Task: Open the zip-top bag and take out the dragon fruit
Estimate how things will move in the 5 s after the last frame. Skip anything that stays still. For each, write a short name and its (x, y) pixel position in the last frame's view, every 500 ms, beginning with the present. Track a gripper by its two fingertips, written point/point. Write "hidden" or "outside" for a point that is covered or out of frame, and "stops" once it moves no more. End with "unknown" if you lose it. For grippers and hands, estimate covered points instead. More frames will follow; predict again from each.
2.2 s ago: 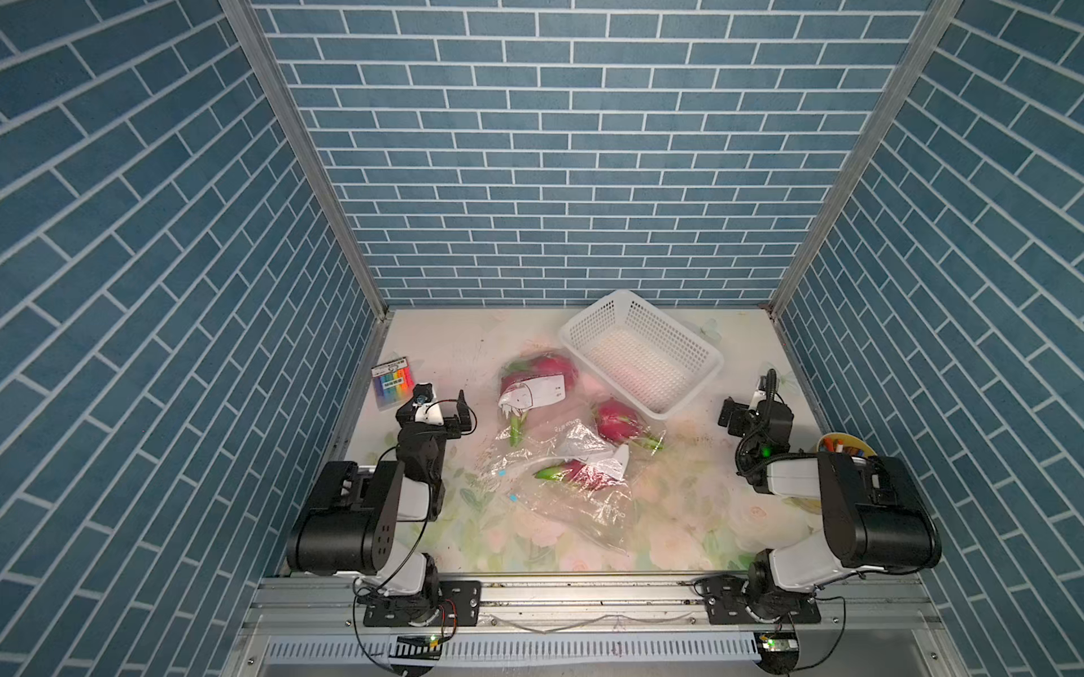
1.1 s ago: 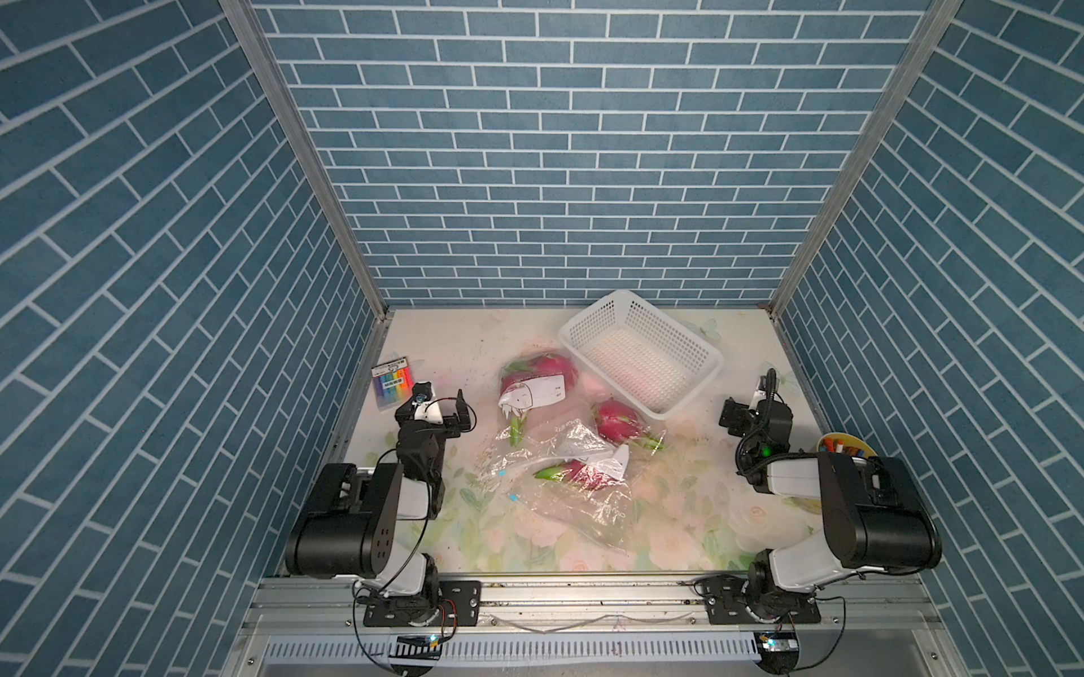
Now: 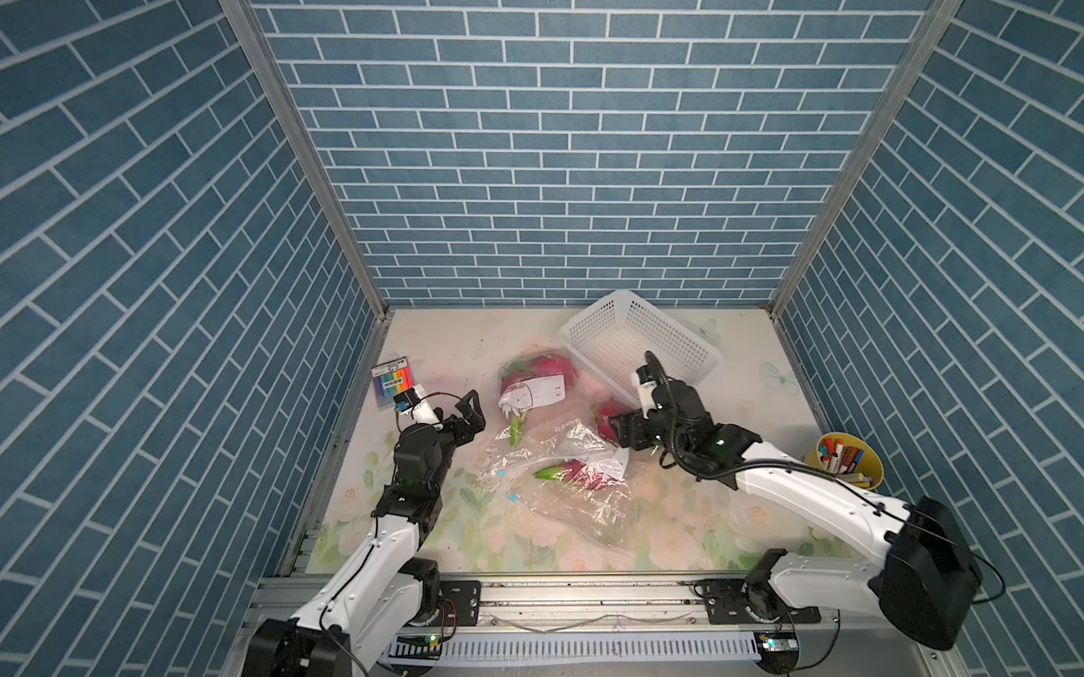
clear zip-top bag: (537, 403) (537, 403) (540, 395) (542, 393) (542, 387) stops
robot's left gripper: (442, 409)/(476, 393) (448, 422)/(480, 407) (474, 437)/(502, 427) (514, 435)/(531, 430) (533, 402)/(539, 401) (543, 394)/(549, 392) (545, 394)/(548, 393) (547, 396)/(547, 395) (544, 393)/(544, 393) (543, 393)/(544, 393) (502, 358)/(518, 350)
robot's right gripper: (611, 419)/(640, 412) (563, 410)/(579, 404) (567, 389)/(568, 389) (573, 383)/(573, 383) (572, 384)/(585, 379) (552, 408)/(567, 392) (544, 423)/(565, 397) (546, 416)/(568, 390) (543, 424)/(567, 392) (551, 411)/(558, 402) (552, 391)/(553, 390)

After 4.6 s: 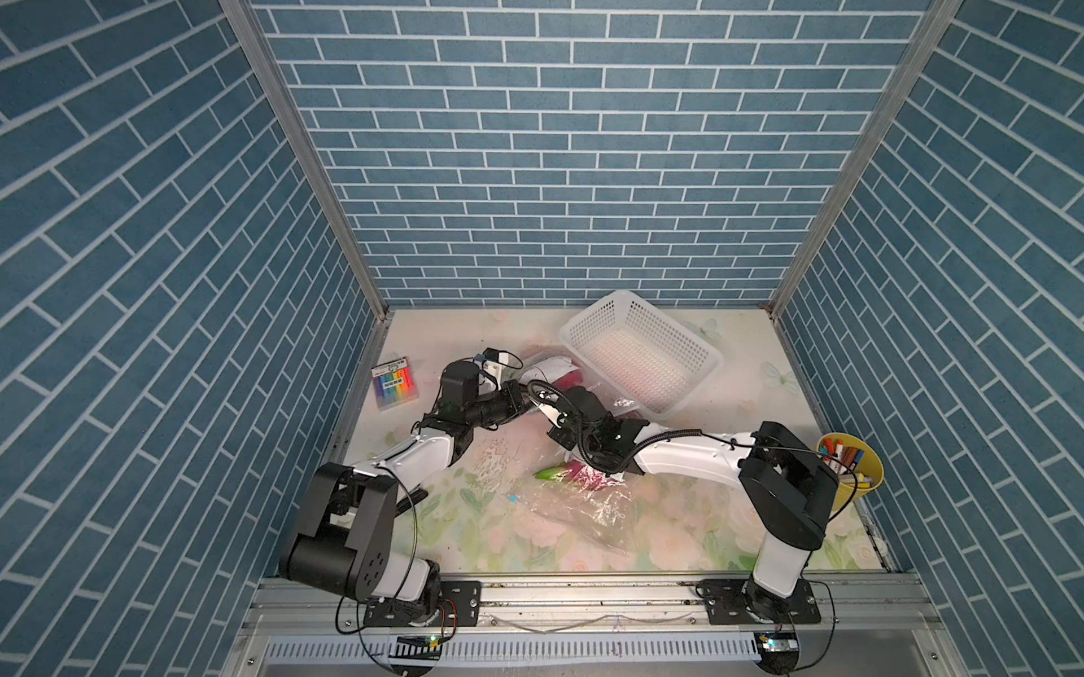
pink dragon fruit: (545, 374) (535, 386) (542, 394) (547, 401) stops
robot's left gripper: (542, 393)/(543, 392) (493, 346)/(510, 342) (524, 361)/(543, 375) (535, 354)/(554, 373) (558, 373)/(559, 375) (566, 382)/(566, 383) stops
robot's right gripper: (552, 409)/(555, 404) (557, 381)/(557, 380) (558, 357)/(558, 356) (558, 374)/(560, 373) (560, 380)/(562, 378) (582, 349)/(601, 337) (550, 371)/(566, 353) (554, 355)/(566, 342) (551, 346)/(554, 343) (555, 353)/(560, 347) (558, 348)/(563, 342)

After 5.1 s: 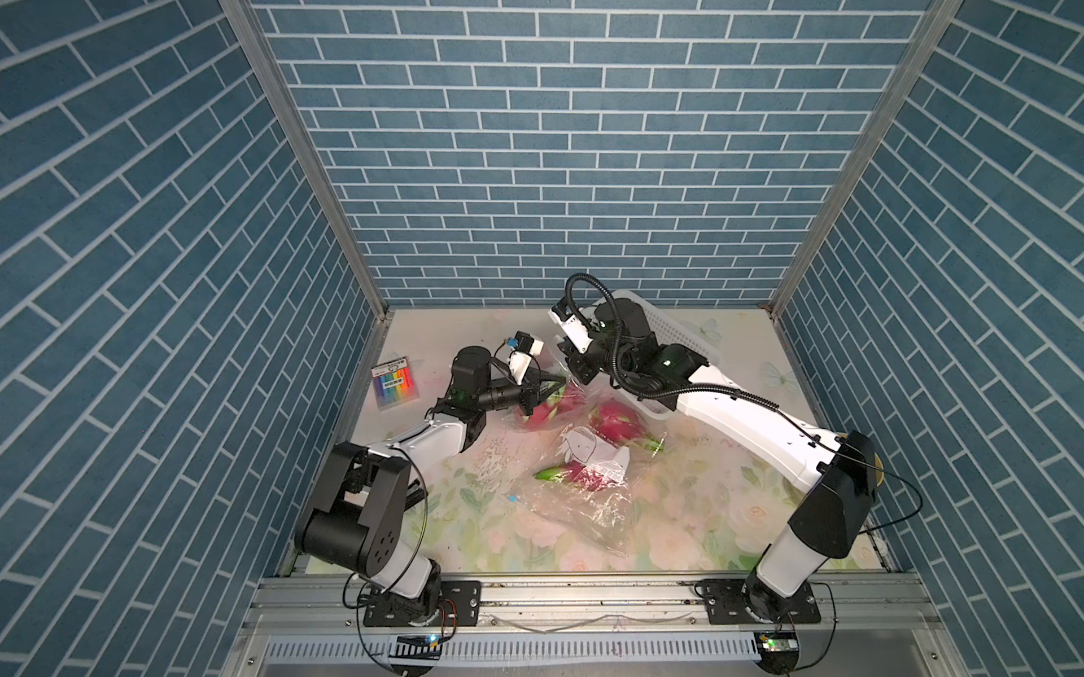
robot's left gripper: (564, 380)/(565, 381) (561, 377)/(567, 383) (552, 348)/(560, 361) (562, 340)/(567, 352) (571, 347)/(573, 351) (570, 340)/(577, 353) (574, 345)/(574, 345) (573, 343)/(573, 343) (572, 342)/(572, 342) stops
robot's right gripper: (559, 347)/(564, 342) (561, 349)/(563, 347) (573, 346)/(575, 344) (569, 350)/(570, 348) (571, 355)/(573, 353) (572, 353)/(574, 350) (575, 351)/(577, 349) (574, 350)/(576, 348) (575, 350)/(577, 347) (581, 354)/(584, 350) (584, 357)/(590, 351)

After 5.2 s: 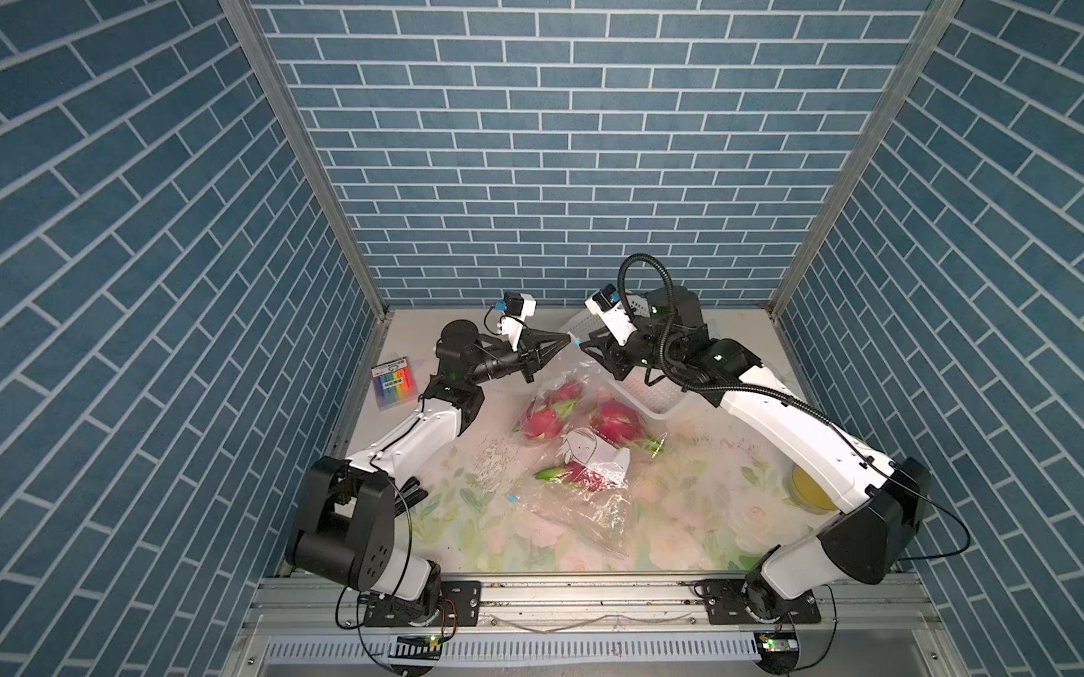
clear zip-top bag: (554, 398) (554, 398) (552, 396) (549, 386) (546, 375) (544, 369) stops
pink dragon fruit: (550, 415) (550, 416) (549, 413) (546, 405) (541, 399) (538, 396) (537, 396) (536, 394) stops
robot's left gripper: (569, 338)/(569, 338) (570, 341)/(570, 341) (565, 335)/(565, 335) (551, 324)/(551, 325) (524, 311)/(524, 311) (513, 306)/(513, 306) (510, 306)/(510, 306) (501, 298)/(501, 298) (515, 302)/(516, 302) (517, 293)/(517, 294) (483, 321)/(511, 319)
robot's right gripper: (581, 347)/(588, 338) (575, 347)/(579, 342) (573, 344)/(575, 341) (569, 339)/(570, 336) (573, 344)/(575, 342) (589, 358)/(591, 356) (607, 371)/(609, 369) (601, 359)/(608, 352) (570, 343)/(586, 329) (568, 341)/(568, 341) (568, 336)/(568, 336)

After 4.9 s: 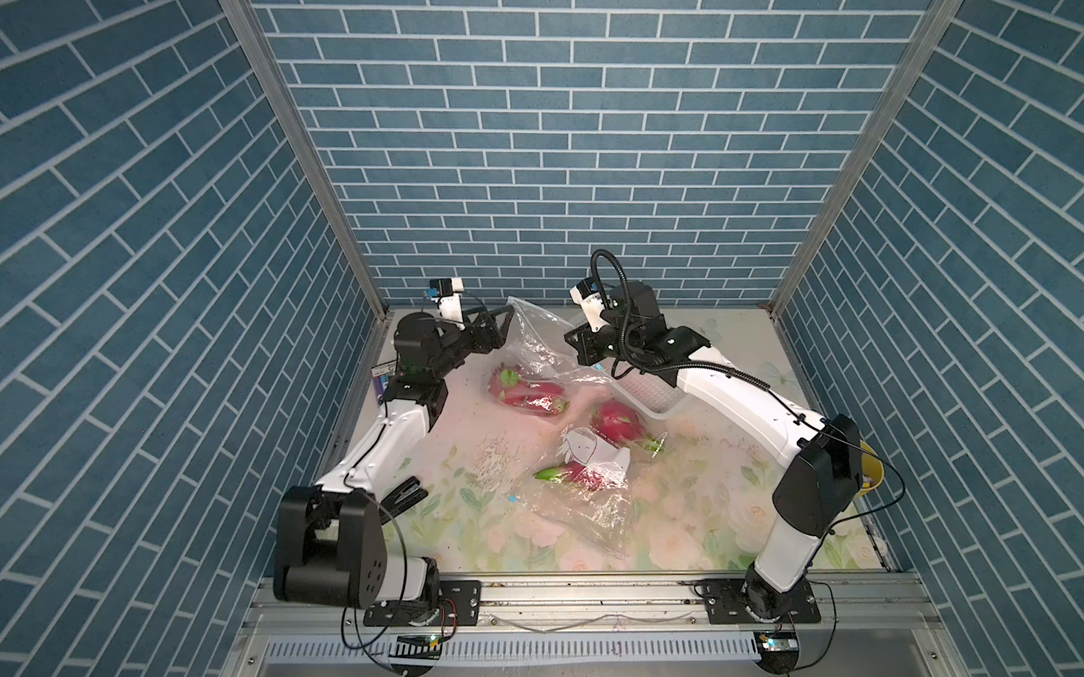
clear zip-top bag: (539, 362) (540, 369) (540, 374) (538, 374) (529, 371) (520, 386) (536, 398) stops
pink dragon fruit: (528, 393) (528, 398) (532, 401) (533, 398) (523, 395) (498, 411) (508, 415) (521, 413) (526, 413) stops
robot's left gripper: (486, 309)/(512, 309) (499, 340)/(527, 334) (528, 363)/(550, 350) (535, 354)/(536, 354) (494, 331)/(494, 331) (504, 313)/(504, 313) (550, 343)/(550, 343) (569, 345)/(570, 345) (575, 342)/(576, 342) (583, 343)/(584, 342) (582, 337)/(583, 337)
robot's right gripper: (566, 338)/(566, 337) (567, 334)/(567, 334) (559, 339)/(559, 338) (557, 350)/(557, 350) (561, 335)/(561, 335) (567, 351)/(567, 351) (605, 370)/(612, 371) (601, 358)/(601, 358) (588, 369)/(588, 369) (565, 372)/(565, 372) (553, 368)/(553, 368)

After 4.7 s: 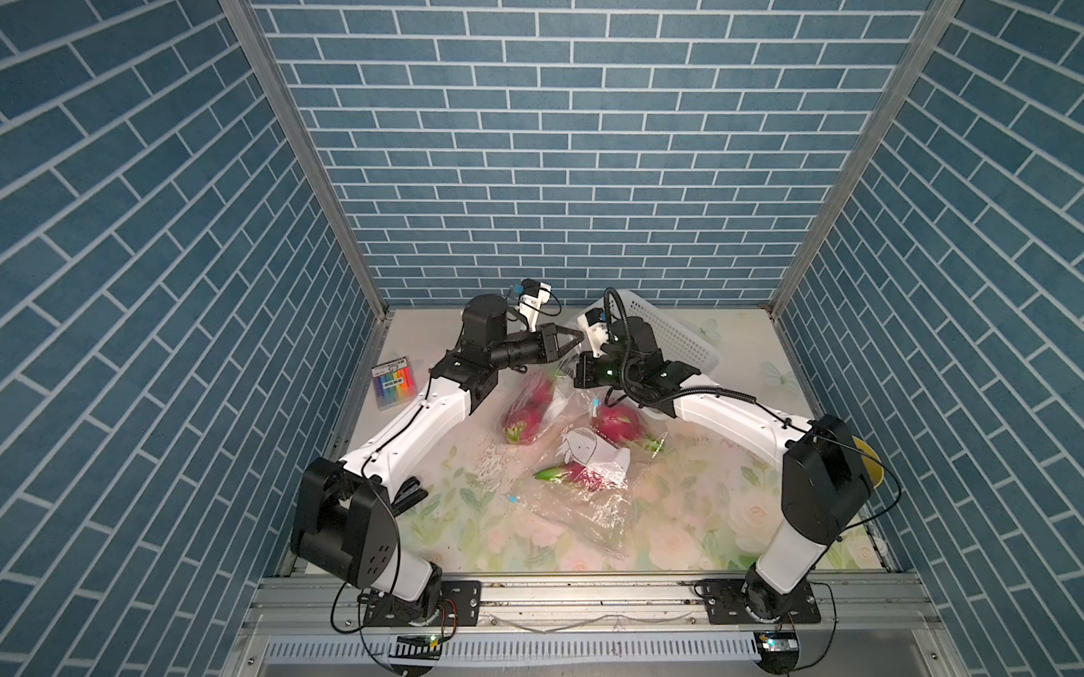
robot's left gripper: (583, 336)/(583, 336) (580, 340)/(580, 339) (577, 340)/(578, 340) (515, 356)/(530, 351) (516, 388)/(527, 381) (528, 394)/(530, 392) (521, 399)/(521, 399) (519, 400)/(519, 400) (515, 374)/(515, 374) stops
robot's right gripper: (559, 367)/(559, 367) (554, 365)/(554, 365) (579, 365)/(580, 366) (563, 369)/(571, 371) (559, 377)/(567, 381) (558, 383)/(568, 387) (560, 389)/(568, 392) (545, 382)/(559, 387) (545, 402)/(557, 404) (535, 392)/(548, 394) (542, 387)/(555, 388)

